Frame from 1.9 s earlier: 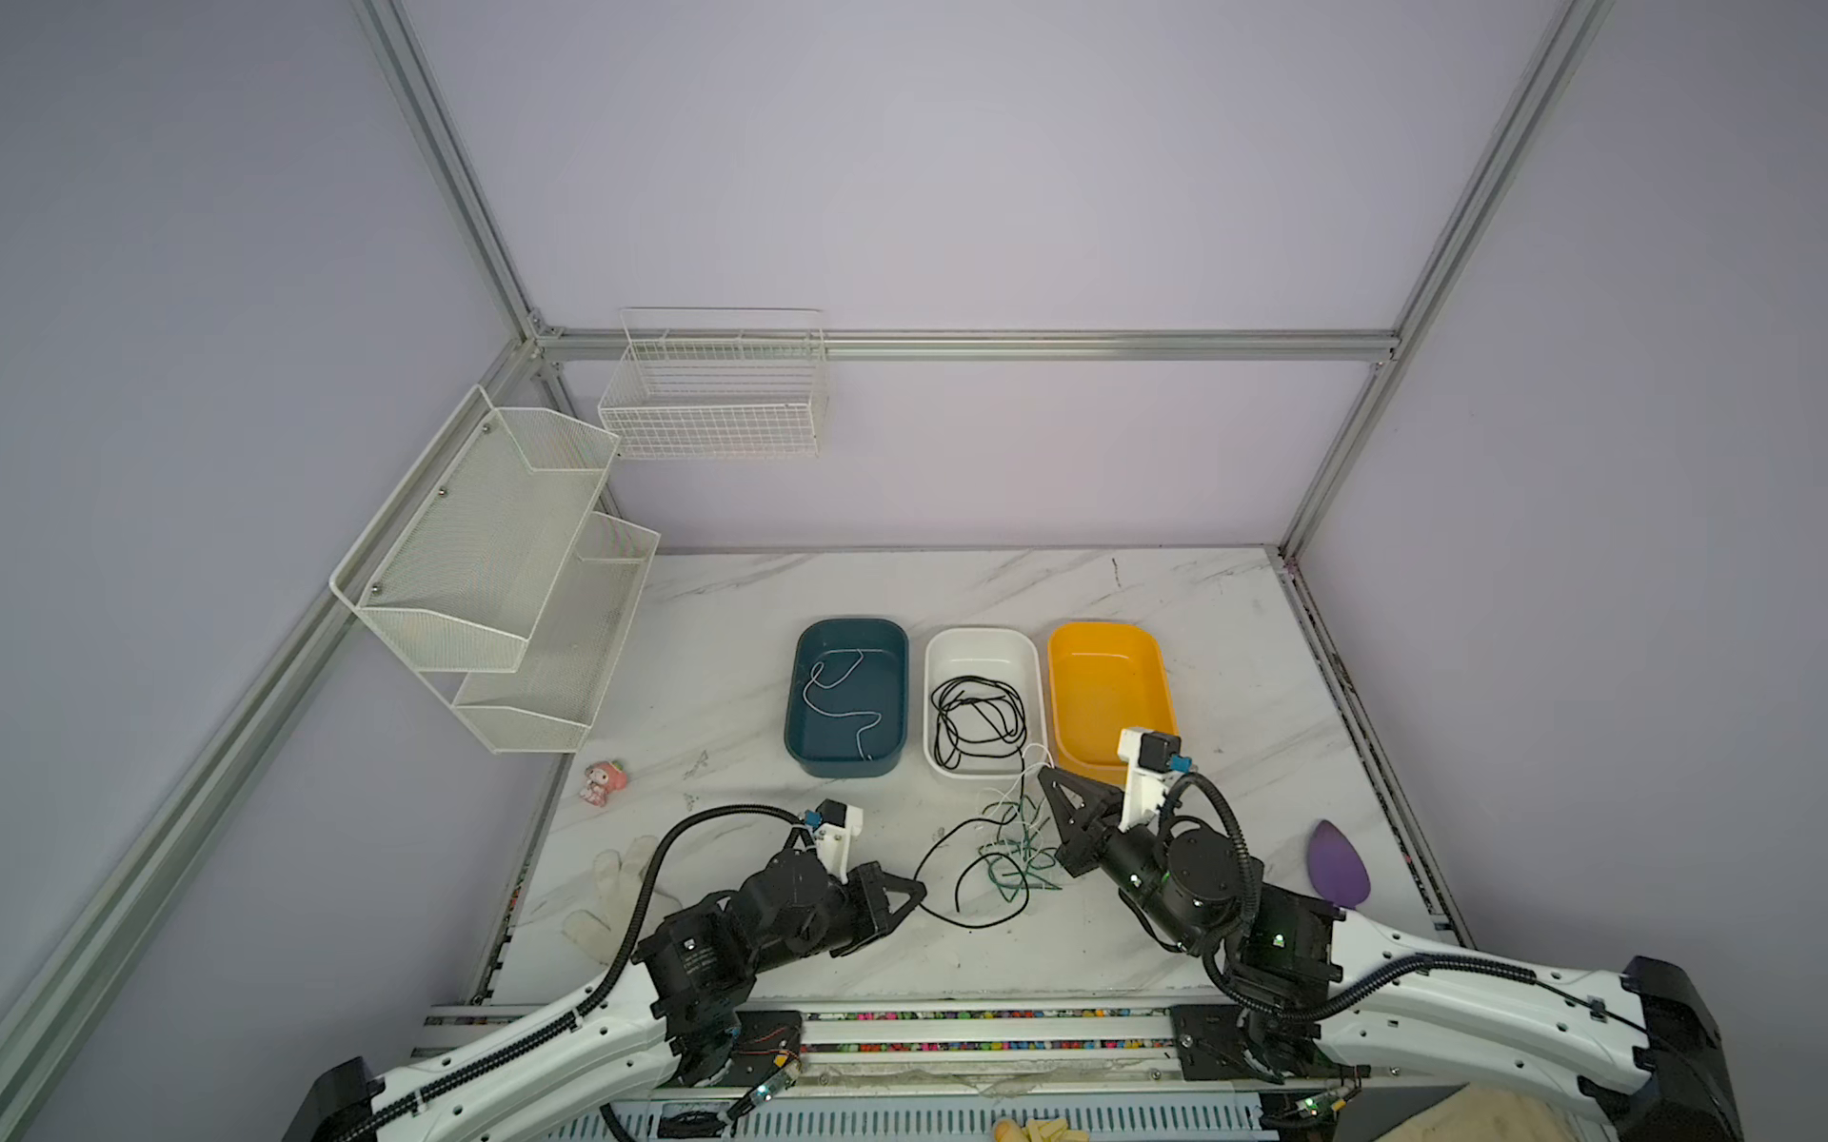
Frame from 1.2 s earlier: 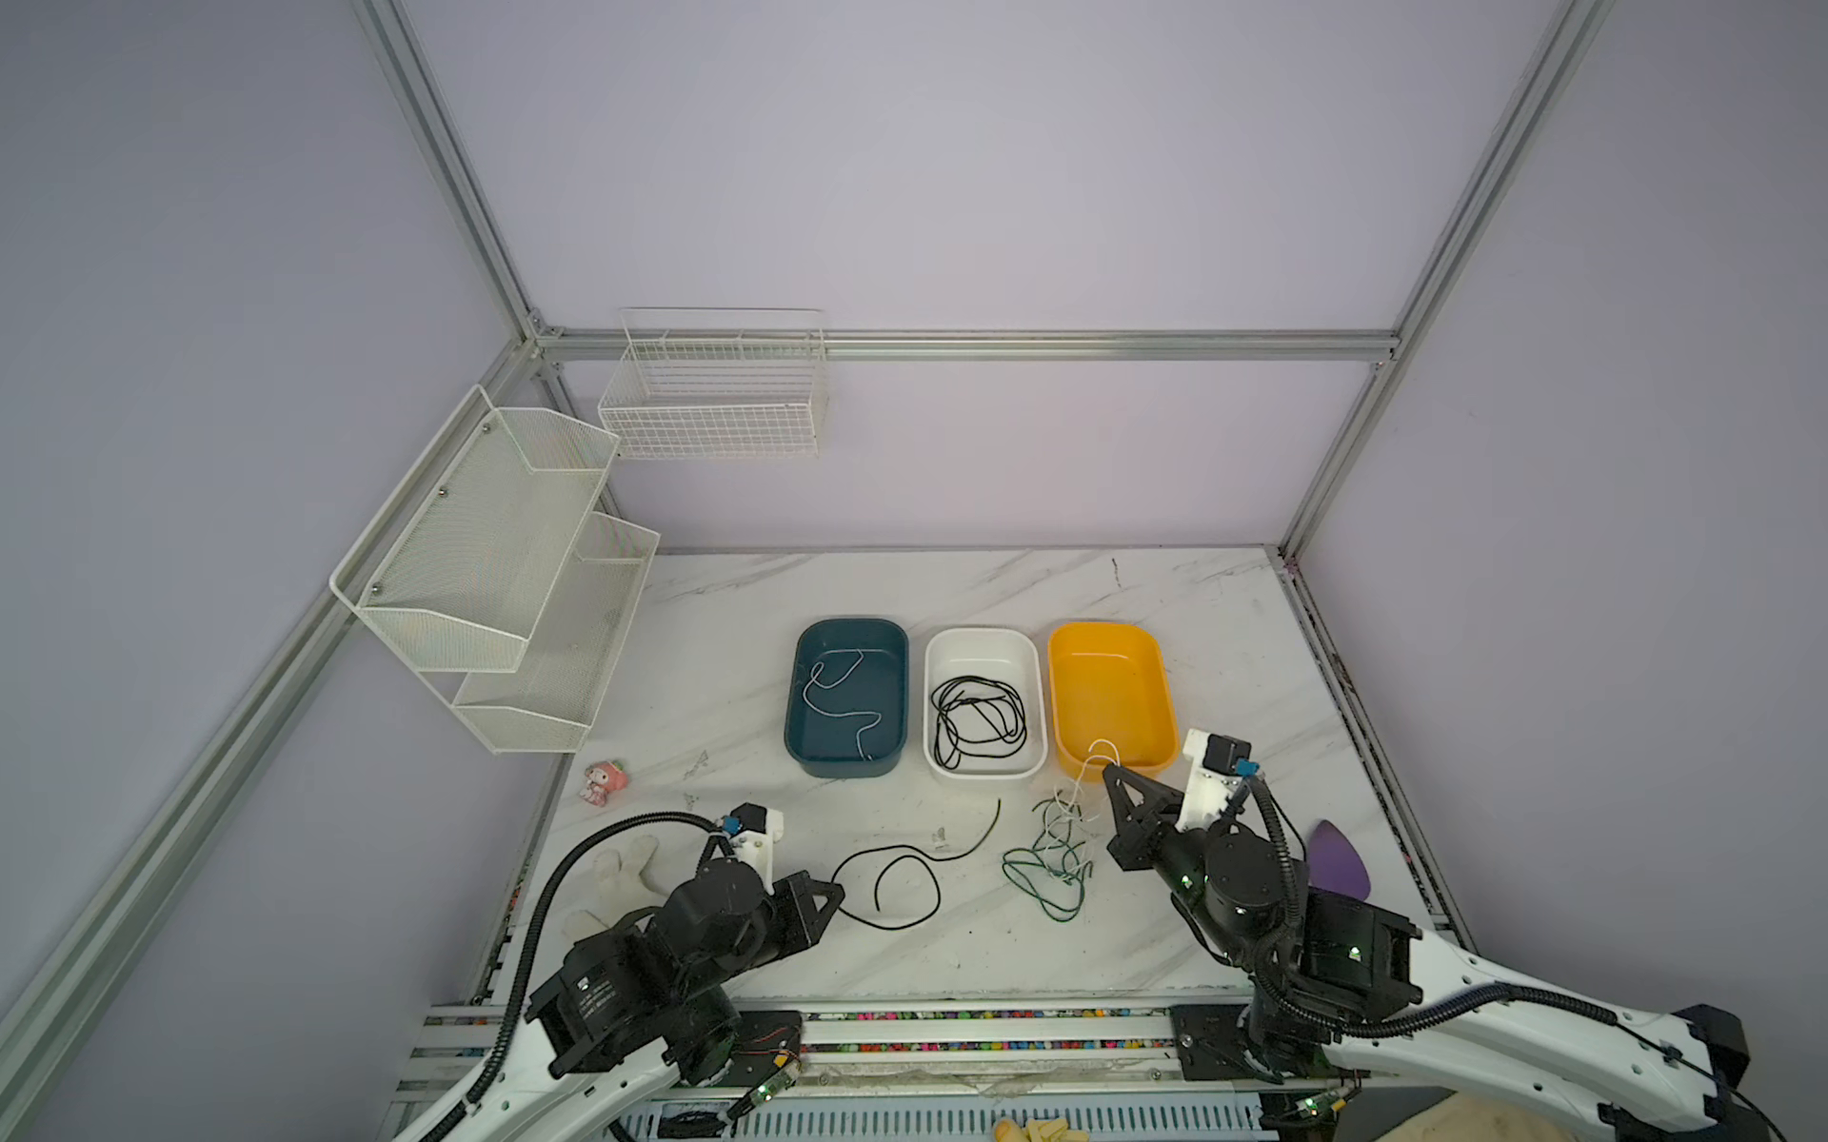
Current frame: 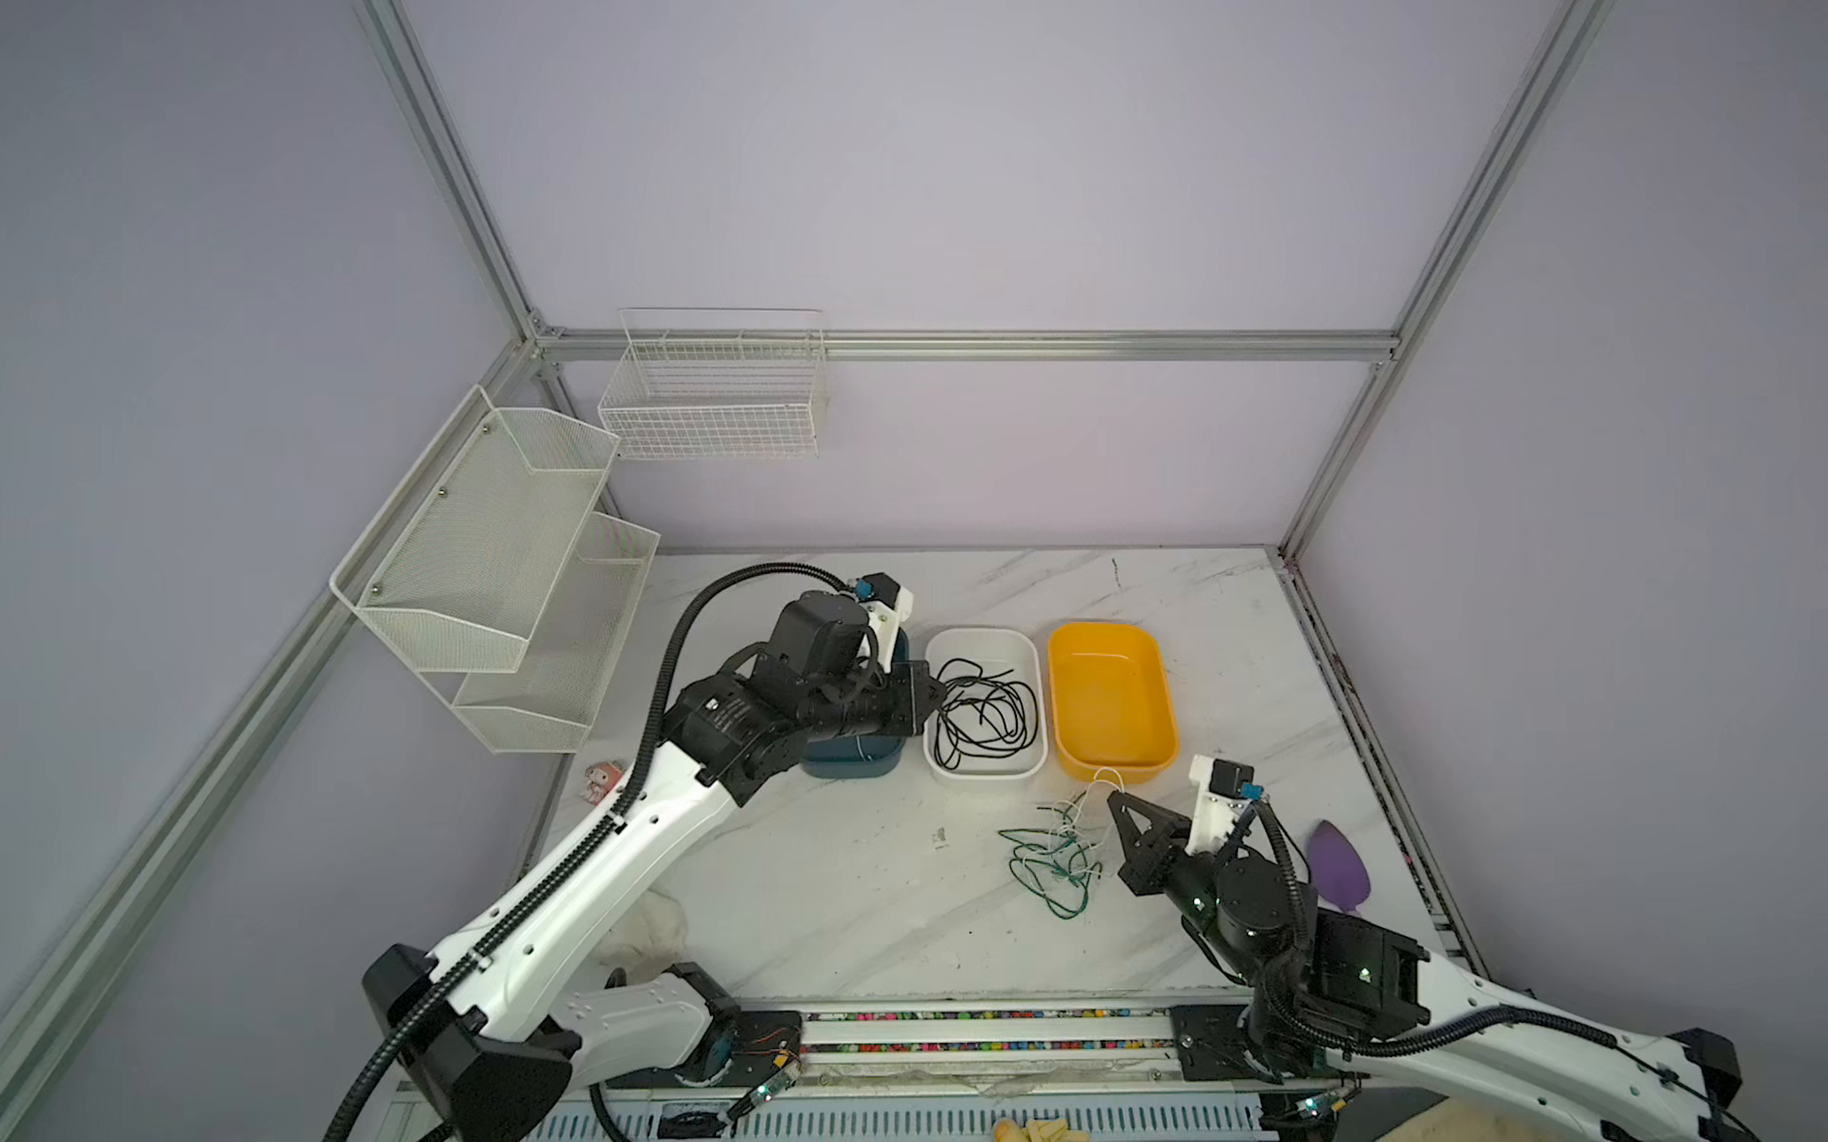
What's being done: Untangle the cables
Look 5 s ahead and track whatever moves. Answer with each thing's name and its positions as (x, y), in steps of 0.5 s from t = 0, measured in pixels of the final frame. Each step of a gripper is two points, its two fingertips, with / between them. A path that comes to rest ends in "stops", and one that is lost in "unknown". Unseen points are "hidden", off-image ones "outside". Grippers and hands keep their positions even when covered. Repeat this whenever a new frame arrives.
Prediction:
white cable: (1085, 808) (1085, 808) (1083, 811) (1077, 817) (1074, 817) (1071, 817) (1060, 811) (1031, 814) (1019, 819) stops
robot's left gripper: (943, 692)/(946, 692) (951, 677)/(953, 677) (952, 700)/(954, 700) (946, 721)/(948, 721) (951, 706)/(961, 707) (945, 688)/(970, 690) (965, 697)/(1009, 703) (972, 802)/(1008, 810) (997, 806)/(1019, 813) (1006, 805)/(1013, 807) (1001, 801)/(1003, 802)
robot's right gripper: (1111, 796)/(1113, 796) (1111, 796)/(1113, 796) (1107, 799)/(1109, 799) (1098, 804)/(1099, 804) (1093, 804)/(1095, 804) (1087, 806)/(1089, 805) (1067, 791)/(1068, 791) (1038, 798)/(1040, 797) (1019, 810)/(1021, 809) stops

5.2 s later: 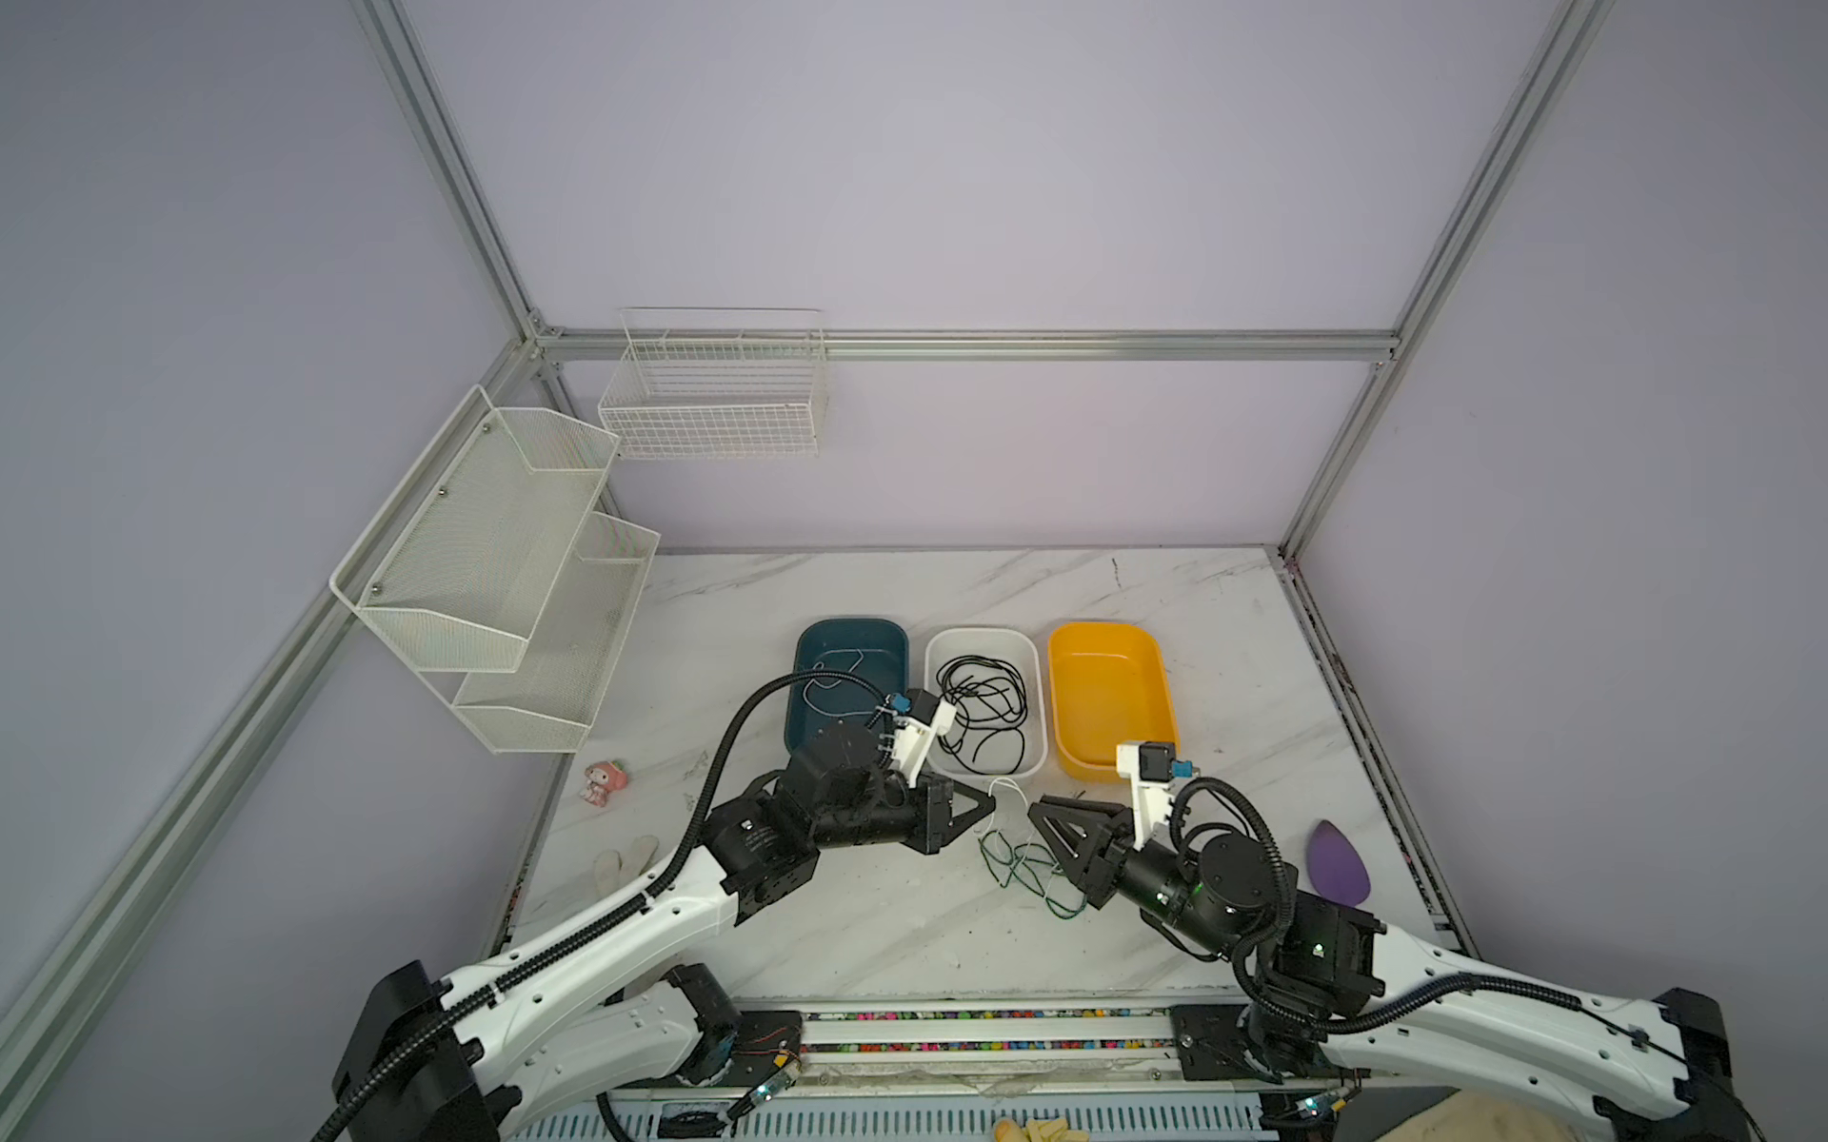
white cable: (1008, 819) (991, 823) (989, 816) (988, 810) (985, 811) (979, 812) (976, 807) (965, 807) (922, 804) (877, 757) (865, 702)
robot's left gripper: (992, 803)/(993, 804) (971, 809)/(973, 810) (972, 803)/(973, 803) (970, 802)/(971, 803) (969, 803)/(971, 803) (956, 808)/(957, 808) (959, 811)/(960, 811) (948, 815)/(950, 815) (898, 805)/(899, 805) (873, 732)/(874, 732) (862, 664)/(864, 665)
robot's right gripper: (1030, 808)/(1041, 802) (1023, 830)/(1048, 818) (1001, 835)/(1031, 819) (1007, 809)/(1023, 801) (1016, 800)/(1018, 799) (1012, 820)/(1029, 809) (973, 821)/(1001, 800) (990, 796)/(991, 796) (1038, 805)/(1039, 805) (1051, 818)/(1053, 818) (1061, 821)/(1062, 821)

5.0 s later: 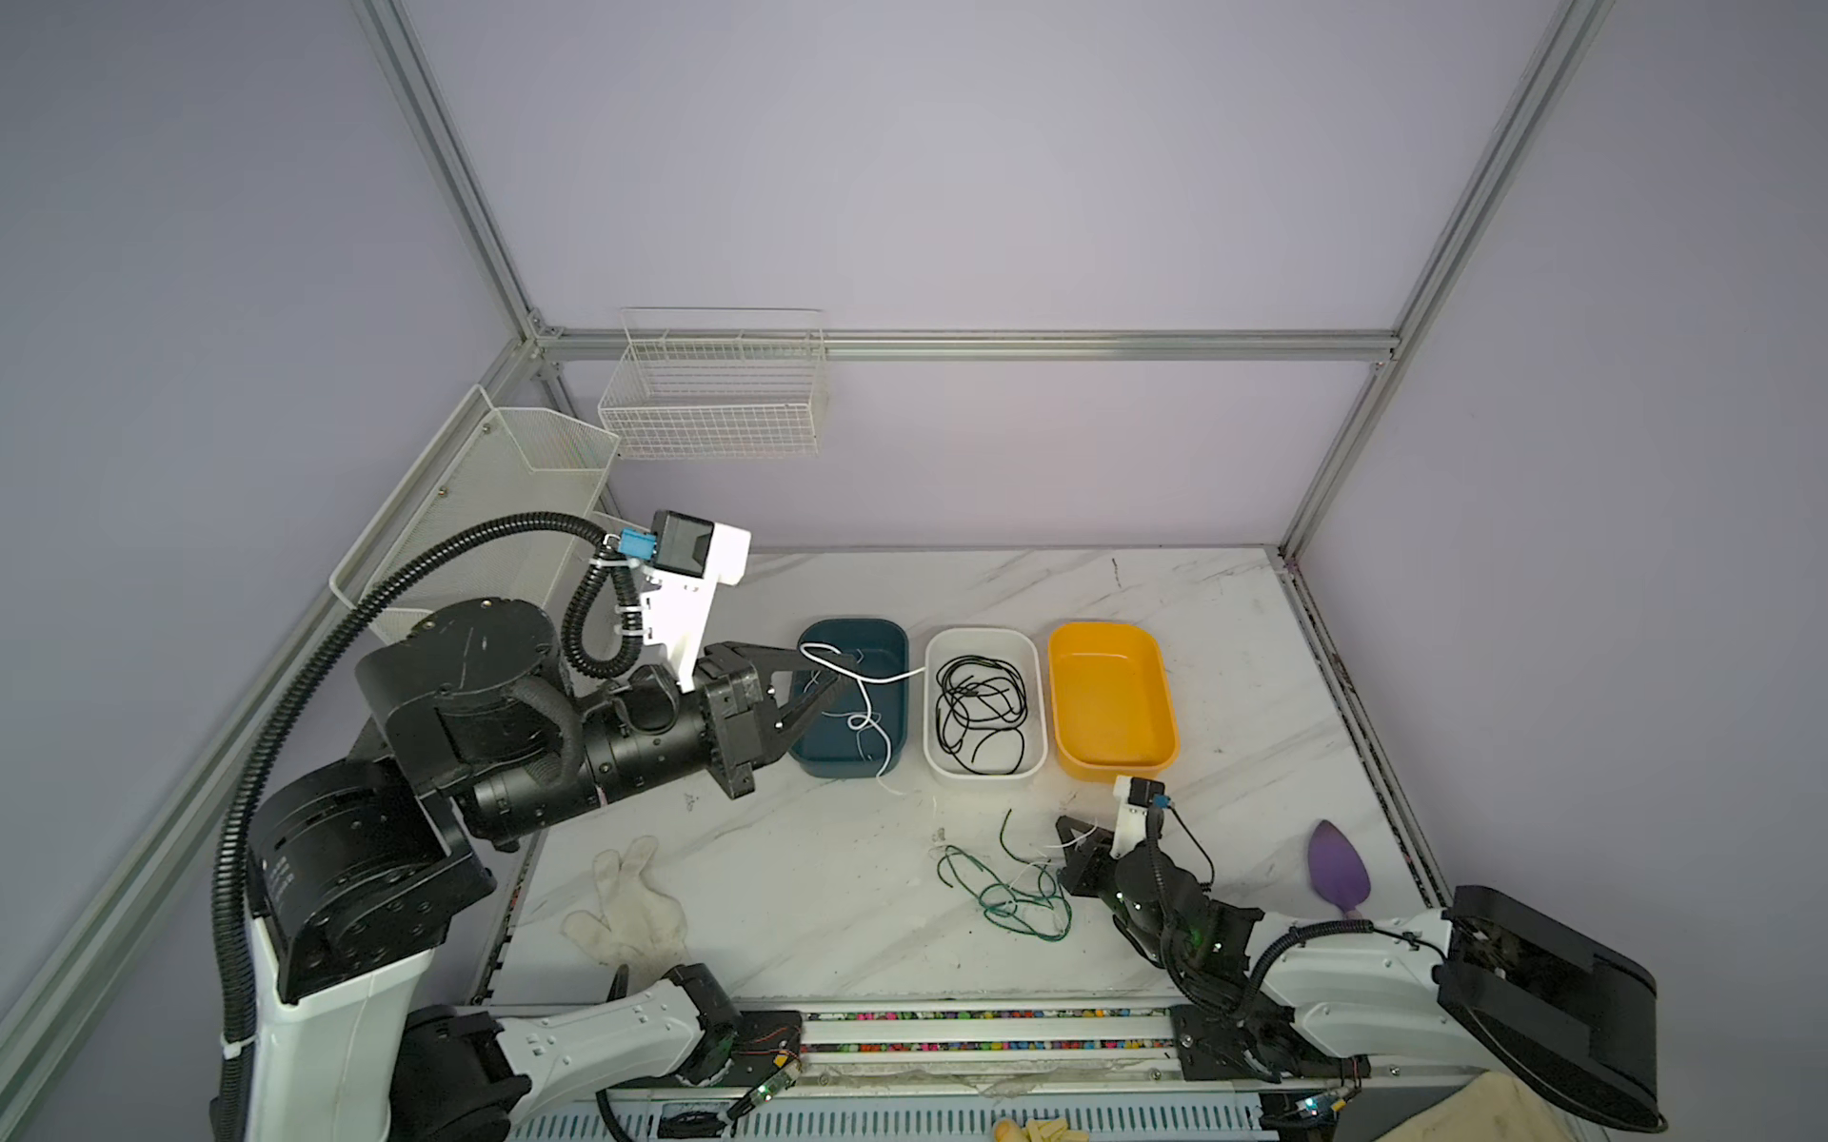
white cable: (865, 702) (857, 688) (794, 660) (842, 632) (833, 643) (851, 634) (840, 657) (834, 694) (840, 711) stops
white cable: (1065, 854) (1068, 845) (1083, 814) (1093, 794) (1109, 776) (1117, 782) (1114, 785) (1105, 785) (1102, 788) (1097, 788) (1054, 773)
robot's left gripper: (862, 664)/(864, 665) (853, 608)/(855, 609) (823, 568)/(826, 569) (854, 514)/(857, 515) (860, 516)/(863, 517) (861, 513)/(863, 513) (858, 551)/(860, 552) (855, 632)/(857, 632) (857, 707)/(859, 706) (819, 710)/(856, 701) (793, 690)/(851, 679)
robot's right gripper: (1061, 821)/(1062, 821) (1065, 812)/(1066, 812) (1069, 774)/(1071, 774) (1059, 741)/(1060, 740) (1076, 707)/(1077, 706) (1078, 715)/(1079, 714) (1075, 721)/(1076, 720) (1063, 722)/(1065, 721) (1060, 723)/(1061, 722) (1060, 724)/(1061, 723) (1027, 730)/(1028, 729)

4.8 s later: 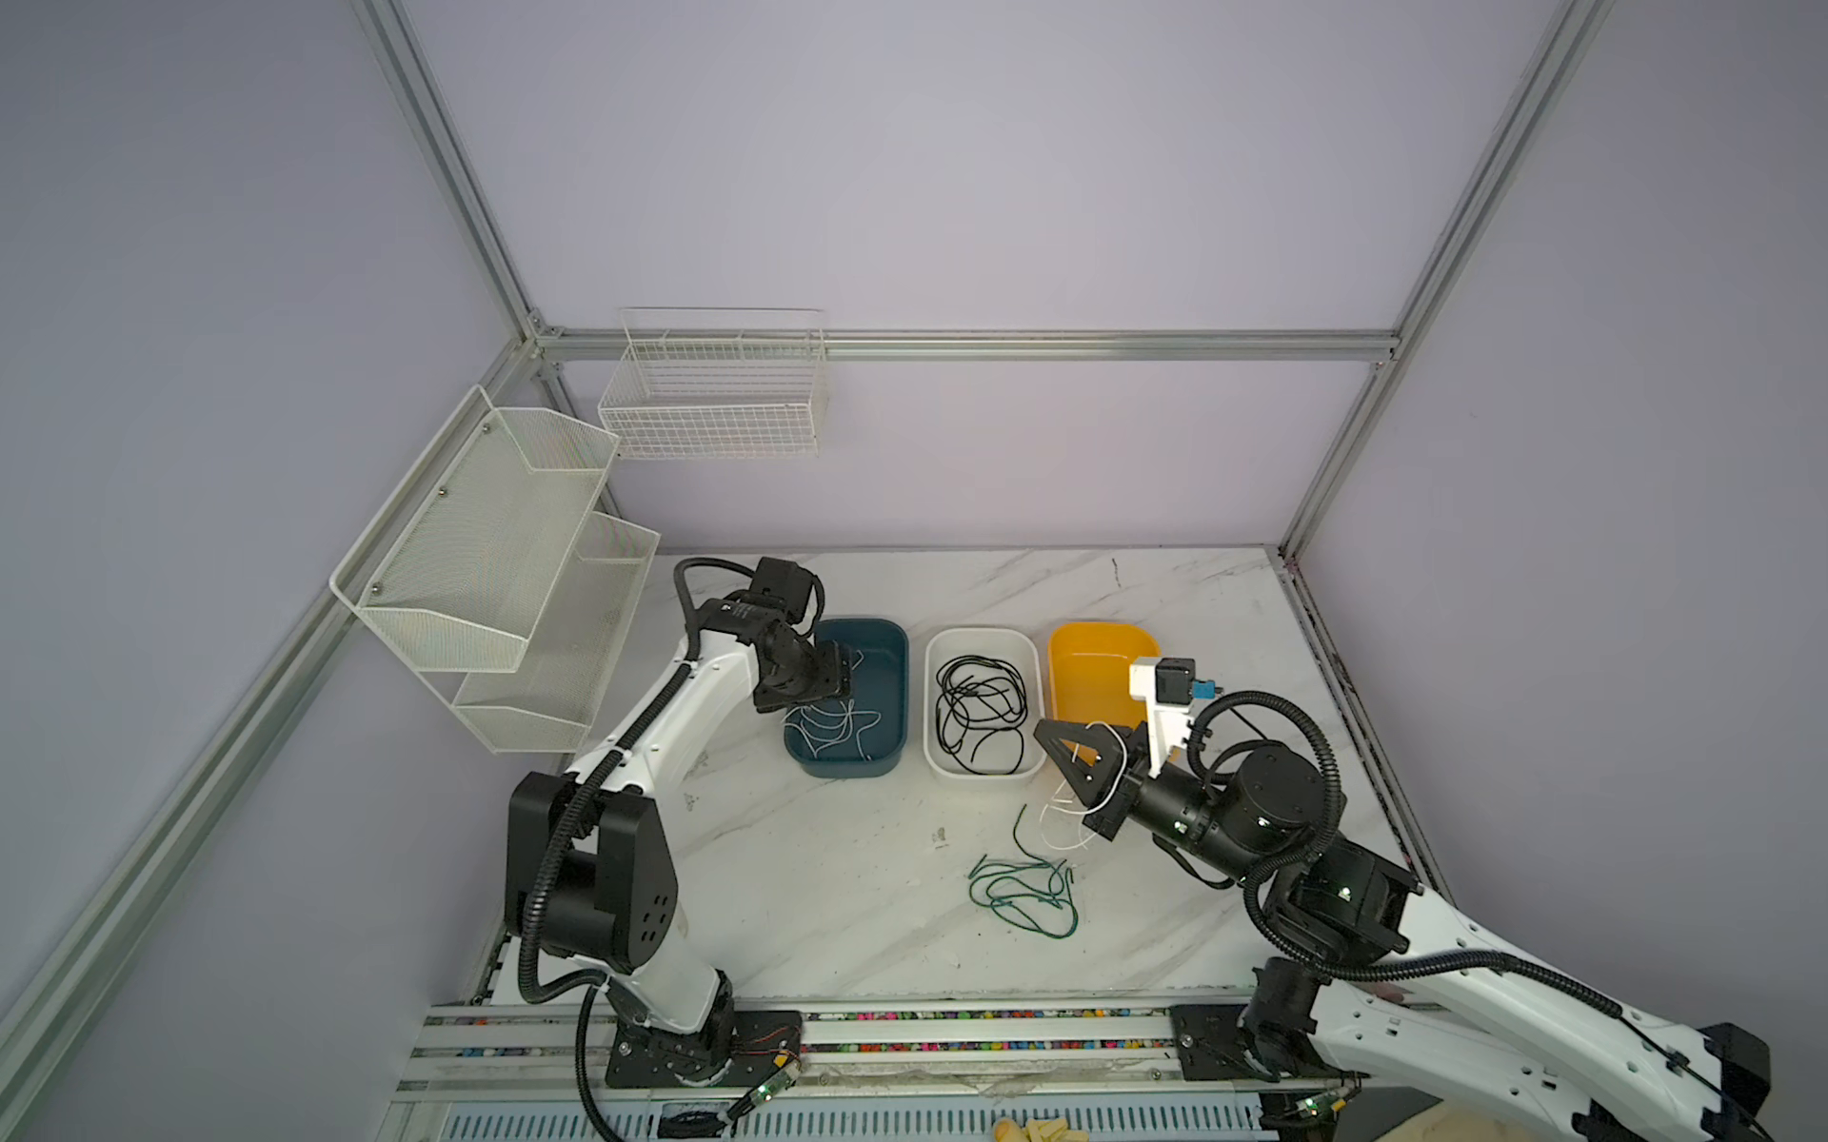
white cable: (1080, 788) (1015, 752) (934, 718) (846, 706) (829, 707) stops
robot's left gripper: (798, 696)/(852, 686) (783, 644)/(846, 631) (674, 701)/(754, 674) (614, 747)/(694, 701) (612, 751)/(693, 705) (615, 750)/(696, 705) (626, 745)/(707, 704) (659, 735)/(740, 703) (687, 735)/(765, 710) stops
robot's right gripper: (1037, 730)/(1038, 728) (1006, 719)/(1007, 719) (901, 670)/(903, 669) (808, 656)/(810, 656) (814, 651)/(815, 650) (843, 665)/(861, 660) (873, 656)/(907, 647) (989, 744)/(1036, 732) (1057, 842)/(1095, 837) (1062, 910)/(1090, 907) (1034, 935)/(1058, 932)

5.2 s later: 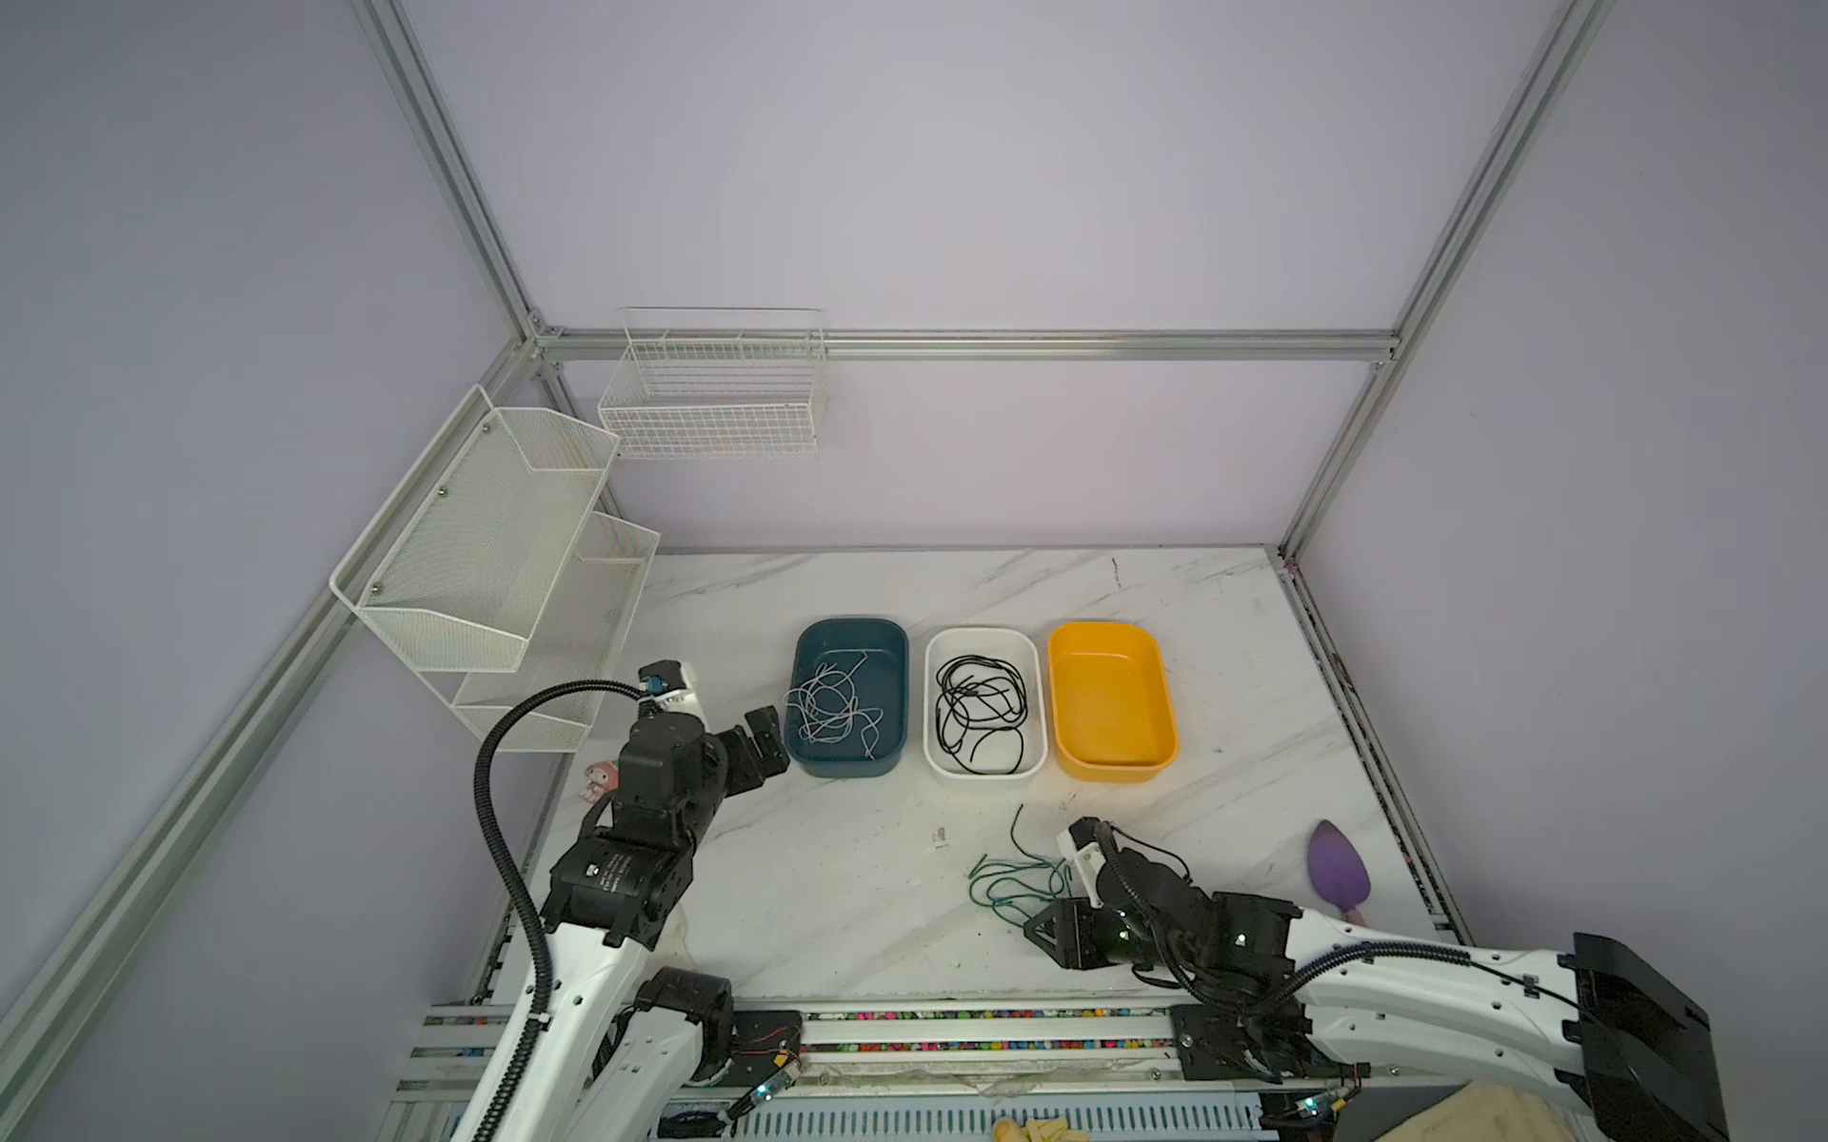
green cable: (1020, 879) (1020, 879) (1020, 879) (1020, 879) (1020, 879) (1014, 874) (1014, 874) (1014, 873) (1013, 866) (1008, 855) (996, 846)
robot's left gripper: (697, 736)/(774, 712) (732, 744)/(802, 718) (760, 757)/(824, 727) (739, 771)/(810, 746) stops
robot's right gripper: (1026, 931)/(1045, 929) (1010, 920)/(1017, 919) (987, 876)/(1016, 869) (975, 863)/(1012, 868) (972, 845)/(1005, 866) (980, 837)/(1008, 862) (976, 861)/(1006, 889) (978, 844)/(1004, 878) (993, 827)/(1013, 858) (993, 825)/(1003, 841) (980, 827)/(981, 829)

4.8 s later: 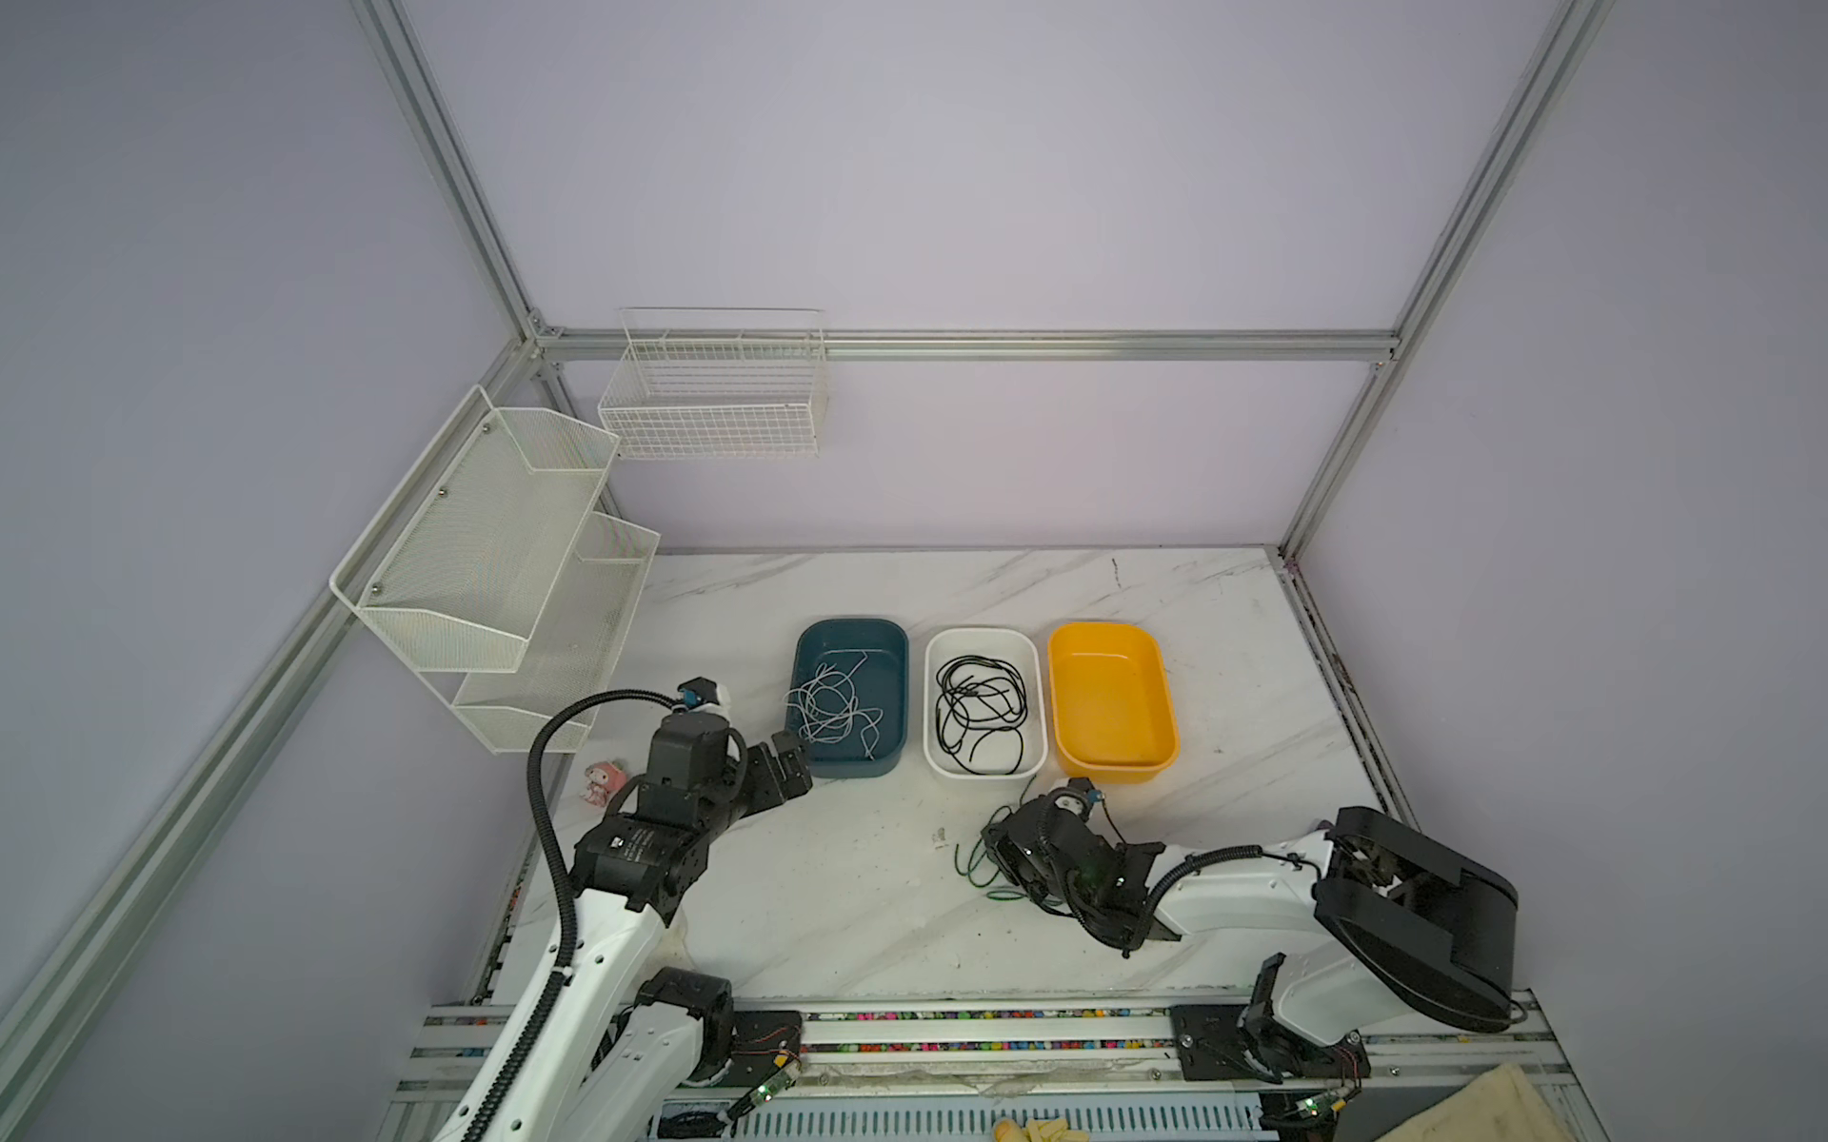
green cable: (1002, 854) (987, 833) (976, 774) (976, 757) (970, 772) (948, 794) (947, 789) (965, 780) (970, 775) (965, 771) (949, 785)
robot's left gripper: (733, 771)/(805, 746) (732, 771)/(803, 745) (734, 771)/(805, 746) (794, 755)/(850, 734) (873, 783)/(912, 756) (910, 797)/(941, 764) (915, 790)/(946, 756) (912, 813)/(940, 783) (928, 816)/(957, 798) (926, 828)/(962, 816) (926, 808)/(955, 801)
robot's right gripper: (986, 829)/(989, 834) (958, 801)/(960, 802) (969, 728)/(971, 728) (965, 727)/(967, 726) (949, 732)/(951, 732) (939, 738)/(941, 737) (938, 744)/(939, 743) (956, 728)/(958, 727) (953, 728)/(954, 728) (944, 736)/(946, 735) (934, 742)/(936, 742)

